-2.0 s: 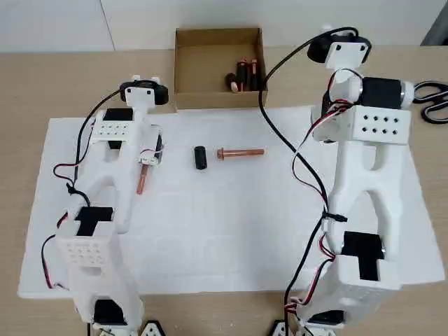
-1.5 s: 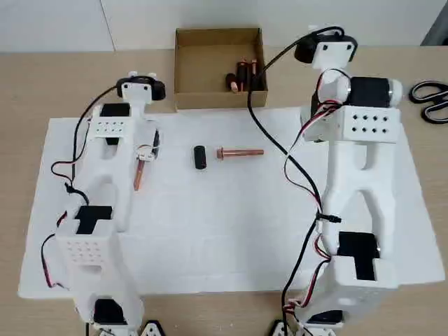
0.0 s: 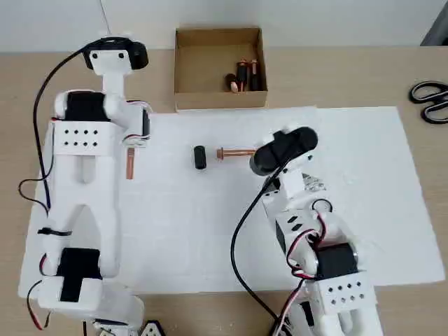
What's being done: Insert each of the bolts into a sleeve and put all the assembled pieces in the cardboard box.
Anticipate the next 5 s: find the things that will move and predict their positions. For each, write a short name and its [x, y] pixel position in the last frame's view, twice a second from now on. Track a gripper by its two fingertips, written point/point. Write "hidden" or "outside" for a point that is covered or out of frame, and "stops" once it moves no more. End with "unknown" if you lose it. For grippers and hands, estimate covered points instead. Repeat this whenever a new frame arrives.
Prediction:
copper bolt: [132, 149] [162, 148] [174, 124] [174, 85] [198, 108] [217, 127] [225, 130] [226, 133] [223, 136] stops
black sleeve: hidden [270, 161] [257, 163] [234, 167] [231, 170] [230, 173] [228, 178] stops
left gripper: [127, 130]/[138, 131] [159, 129]/[169, 131] [170, 111]/[181, 112] [167, 81]/[179, 81] [192, 101]/[204, 101] [210, 118]/[224, 118] [219, 123]/[232, 122] [220, 127]/[233, 126] [218, 130]/[231, 129] stops
right gripper: [265, 164]/[277, 158] [263, 162]/[277, 158] [248, 164]/[263, 159] [224, 167]/[240, 162] [222, 171]/[238, 165] [220, 174]/[237, 167] [218, 178]/[234, 172] stops

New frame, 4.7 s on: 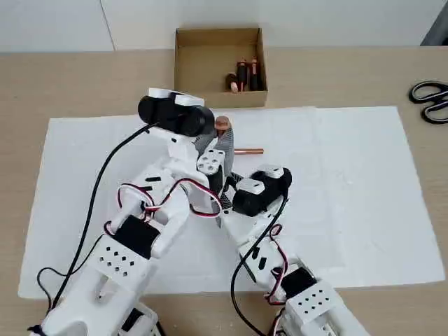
copper bolt: [222, 136] [222, 138] [223, 143] [222, 148] [221, 156] [220, 167] [225, 169] [225, 176] [268, 158] hidden hidden
black sleeve: [227, 180] [227, 180] hidden hidden hidden hidden [227, 178] [226, 181] [267, 163] hidden hidden
left gripper: [216, 129]/[230, 128] [216, 132]/[230, 131] [217, 137]/[230, 136] [216, 142]/[229, 141] [214, 150]/[227, 151] [211, 159]/[226, 162] [204, 155]/[230, 166] [143, 139]/[174, 141] [83, 166]/[111, 165] [81, 172]/[109, 172] [79, 175]/[107, 176]
right gripper: [217, 180]/[233, 173] [217, 180]/[233, 173] [216, 181]/[232, 174] [216, 181]/[232, 174] [216, 181]/[232, 174] [215, 182]/[231, 175] [217, 178]/[233, 171] [216, 178]/[234, 171] [260, 160]/[275, 156] [249, 103]/[262, 99] [230, 62]/[241, 57]

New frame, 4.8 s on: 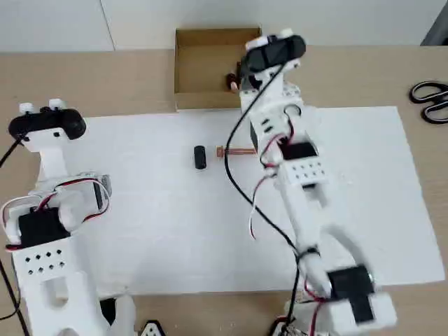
left gripper: [79, 175]/[107, 176] [79, 175]/[107, 176] [82, 179]/[110, 181] [82, 179]/[110, 181] [82, 179]/[110, 181] [82, 179]/[110, 181] [82, 179]/[110, 181] [82, 179]/[110, 181] [83, 182]/[111, 183] [85, 186]/[113, 188] [85, 187]/[113, 188]
right gripper: [242, 69]/[253, 64] [211, 51]/[223, 47] [207, 61]/[218, 57] [206, 66]/[218, 62] [204, 51]/[215, 47] [210, 74]/[221, 70] [210, 84]/[224, 79] [210, 92]/[228, 86] [204, 112]/[223, 105] [191, 139]/[210, 131] [189, 155]/[207, 146]

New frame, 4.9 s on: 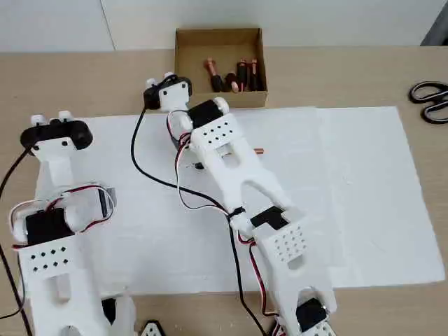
copper bolt: [240, 153] [240, 153] [240, 153] [239, 154] [238, 155] [238, 155] [238, 155] [238, 155] [238, 155] [235, 162] [218, 160]
left gripper: [85, 187]/[113, 188] [85, 187]/[113, 188] [85, 187]/[113, 188] [85, 186]/[113, 188] [94, 175]/[122, 177] [146, 132]/[173, 134] [190, 147]/[209, 140] [216, 159]/[231, 146] [217, 162]/[231, 149] [219, 162]/[228, 153] [208, 152]/[215, 148]
right gripper: [189, 153]/[207, 145] [189, 161]/[207, 153] [194, 161]/[206, 155] [196, 154]/[207, 149] [221, 128]/[233, 123] [326, 106]/[339, 107] [339, 115]/[353, 117] [347, 120]/[361, 123] [347, 120]/[361, 123] [347, 120]/[361, 123] [341, 121]/[355, 124]

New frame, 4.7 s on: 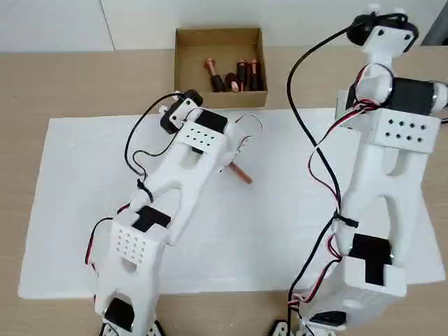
copper bolt: [234, 167] [207, 155] [181, 142] [166, 156] [156, 172] [156, 173] [156, 173] [149, 159] [141, 149] [137, 149] [132, 149]
left gripper: [221, 162]/[227, 155] [200, 145]/[207, 143] [179, 128]/[187, 130] [164, 141]/[173, 143] [154, 157]/[163, 159] [152, 158]/[166, 160] [153, 158]/[165, 161] [147, 143]/[156, 145] [138, 132]/[149, 134] [132, 132]/[143, 132] [126, 131]/[137, 130]
right gripper: [347, 120]/[361, 123] [338, 122]/[351, 124] [328, 123]/[341, 124] [316, 124]/[328, 124] [305, 124]/[318, 124] [304, 124]/[316, 124] [304, 124]/[316, 124] [298, 121]/[311, 120] [281, 127]/[294, 125] [259, 141]/[273, 137] [238, 154]/[251, 149]

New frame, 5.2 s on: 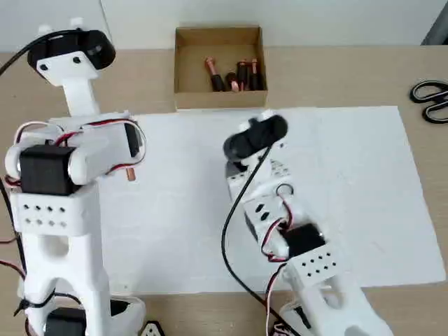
copper bolt: [130, 148] [145, 131] [160, 113] [183, 105] [206, 110] [208, 114] [207, 117] stops
left gripper: [124, 130]/[135, 129] [138, 117]/[150, 116] [152, 104]/[165, 103] [176, 98]/[190, 98] [200, 102]/[214, 102] [201, 106]/[215, 105] [200, 109]/[214, 108] [199, 112]/[214, 111] stops
right gripper: [229, 160]/[242, 153] [222, 163]/[237, 156] [215, 166]/[231, 159] [211, 168]/[227, 160] stops

